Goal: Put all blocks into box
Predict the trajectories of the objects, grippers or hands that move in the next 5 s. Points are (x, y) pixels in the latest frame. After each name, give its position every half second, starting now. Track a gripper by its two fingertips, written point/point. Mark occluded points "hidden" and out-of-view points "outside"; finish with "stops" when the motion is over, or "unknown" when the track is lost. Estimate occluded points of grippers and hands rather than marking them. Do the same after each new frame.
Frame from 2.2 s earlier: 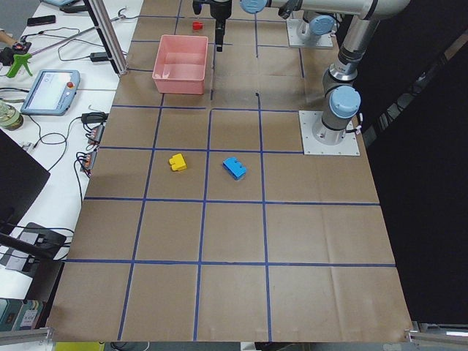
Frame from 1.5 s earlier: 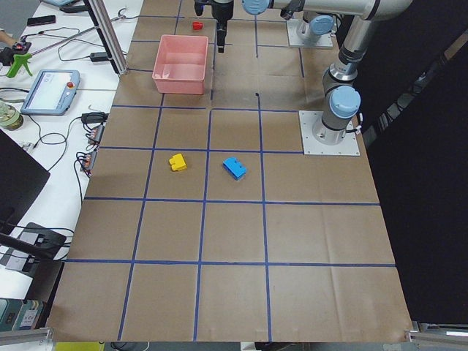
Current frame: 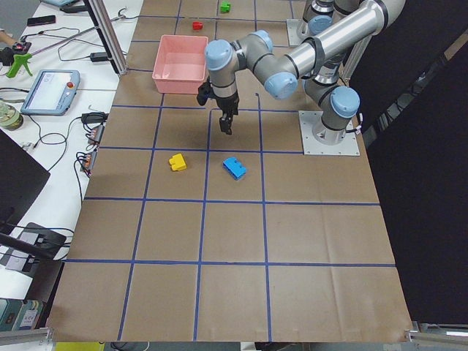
blue block: (235, 168) (235, 168) (235, 168) (235, 168) (234, 170) (231, 170) (226, 168) (211, 143) (187, 100) (181, 78) (182, 70)
robot's left gripper: (230, 134)/(236, 116) (227, 165)/(238, 150) (227, 175)/(240, 161) (230, 178)/(242, 164) (231, 176)/(240, 166) (230, 176)/(239, 167) (223, 173)/(232, 163) (197, 142)/(206, 131) (179, 98)/(189, 90) (175, 74)/(184, 67) (181, 77)/(189, 70)
robot's right gripper: outside outside outside outside outside (223, 6)/outside (224, 11)/(223, 3) (225, 13)/(223, 5) (224, 13)/(224, 6) (222, 10)/(222, 4) outside

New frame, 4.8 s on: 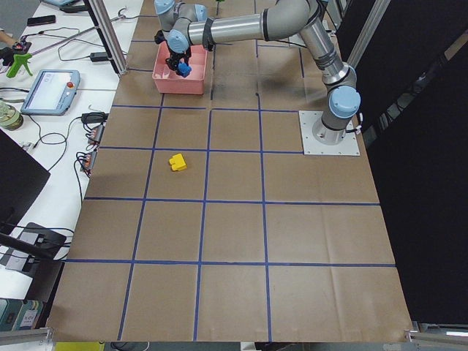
blue block: (181, 68) (183, 73) (186, 77) hidden (186, 78) stops
yellow block: (177, 162) (177, 162) (177, 162) (177, 162) (177, 162) (178, 162) (180, 162) (178, 162) (178, 162) (176, 156) (174, 132)
green block: (220, 0) hidden hidden (200, 2) (194, 21) (187, 44) (182, 61) stops
robot's left gripper: (179, 75)/(187, 68) (180, 77)/(188, 70) (172, 94)/(182, 81) (175, 133)/(189, 119) (174, 159)/(191, 148) (174, 166)/(191, 157) (174, 167)/(190, 159) (172, 167)/(188, 159) (173, 169)/(187, 161) (172, 166)/(184, 161) (164, 135)/(177, 130)
robot's right gripper: (219, 5)/outside outside outside outside (192, 26)/(193, 18) (185, 52)/(186, 44) (183, 53)/(185, 43) (186, 33)/(188, 23) (188, 10)/(189, 1) (194, 6)/outside (197, 15)/(194, 7)

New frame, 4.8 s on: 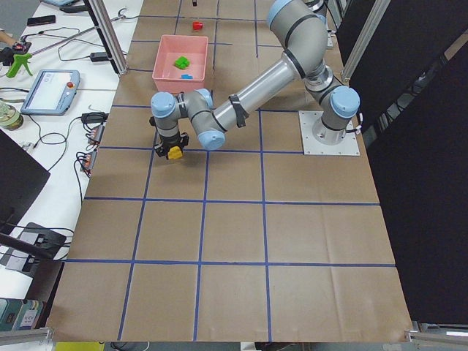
yellow block: (174, 152) (174, 110) (175, 68) (177, 66) (175, 69) (169, 75) stops
red block: (197, 26) hidden hidden hidden hidden hidden hidden hidden (191, 29) (192, 48) (193, 67)
robot's left gripper: (169, 158)/(181, 152) (161, 107)/(174, 103) (169, 75)/(182, 72) (174, 72)/(186, 70) (171, 68)/(188, 65) (180, 63)/(198, 58) (197, 61)/(211, 50) (211, 58)/(216, 44) (212, 56)/(212, 40) stops
robot's right gripper: (196, 9)/(194, 1) (198, 21)/(194, 13) (198, 31)/(194, 23) (200, 34)/(196, 27) (200, 32)/(198, 28) (197, 28)/(196, 25) (193, 15)/(193, 12) (190, 13)/(190, 9) (192, 36)/(193, 33) (192, 59)/(194, 55) (188, 55)/(192, 47)

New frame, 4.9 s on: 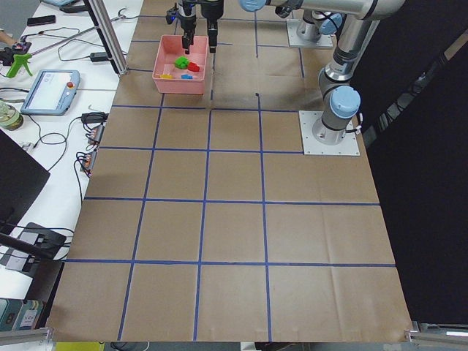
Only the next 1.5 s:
robot's right gripper: (189, 57)/(193, 50) (190, 30)/(194, 20) (210, 4)/outside outside

